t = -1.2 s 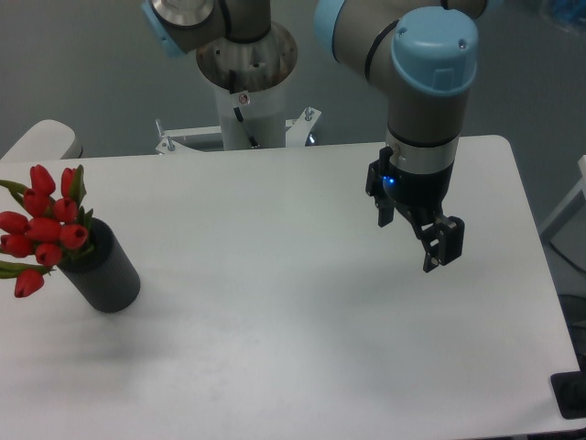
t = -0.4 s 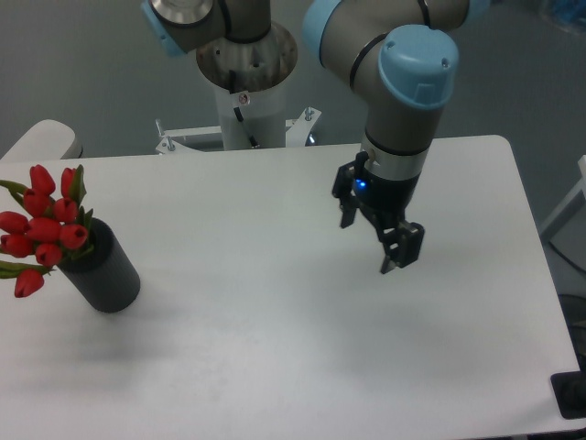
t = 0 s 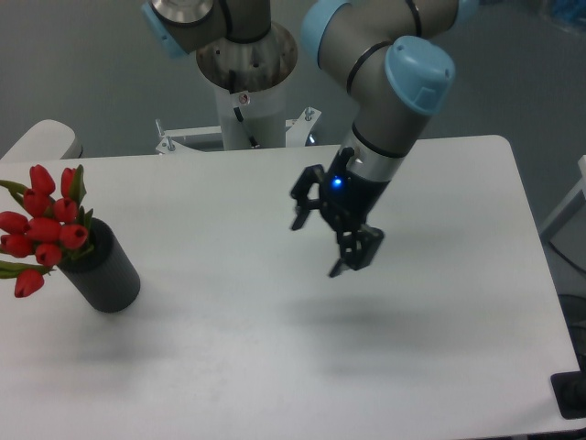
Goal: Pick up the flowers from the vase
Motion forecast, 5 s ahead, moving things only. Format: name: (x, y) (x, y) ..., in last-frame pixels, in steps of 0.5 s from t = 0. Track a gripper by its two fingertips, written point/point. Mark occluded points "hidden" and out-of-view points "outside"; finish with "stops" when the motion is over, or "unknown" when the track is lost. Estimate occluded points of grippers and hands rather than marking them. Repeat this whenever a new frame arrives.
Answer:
red tulip bouquet: (47, 230) (47, 230) (47, 230) (47, 230) (47, 230) (45, 229) (42, 227) (40, 229) (38, 227) (30, 197) (25, 170)
gripper: (335, 272)/(298, 229) (253, 268)/(217, 221) (159, 257)/(132, 207) (119, 261)/(99, 211) (95, 257)/(79, 206) (83, 256)/(69, 204) (70, 257)/(61, 220) (66, 253)/(61, 230) (65, 252)/(59, 229) (49, 225)/(41, 202) (27, 205)/(16, 179)

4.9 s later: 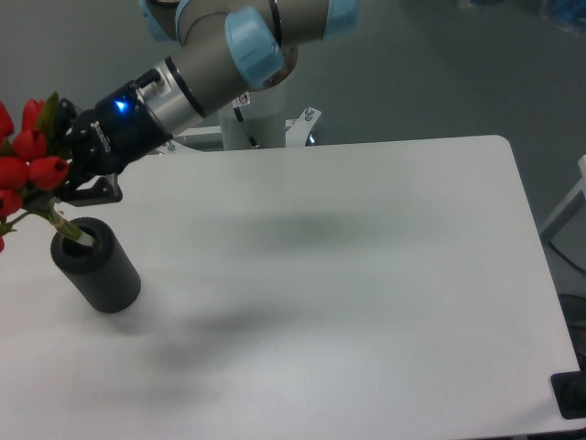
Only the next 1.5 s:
red tulip bouquet: (24, 171) (38, 161) (146, 197) (272, 252)
gripper: (29, 207)/(18, 182) (46, 198)/(32, 173) (163, 233)/(144, 210) (280, 286)/(259, 266)

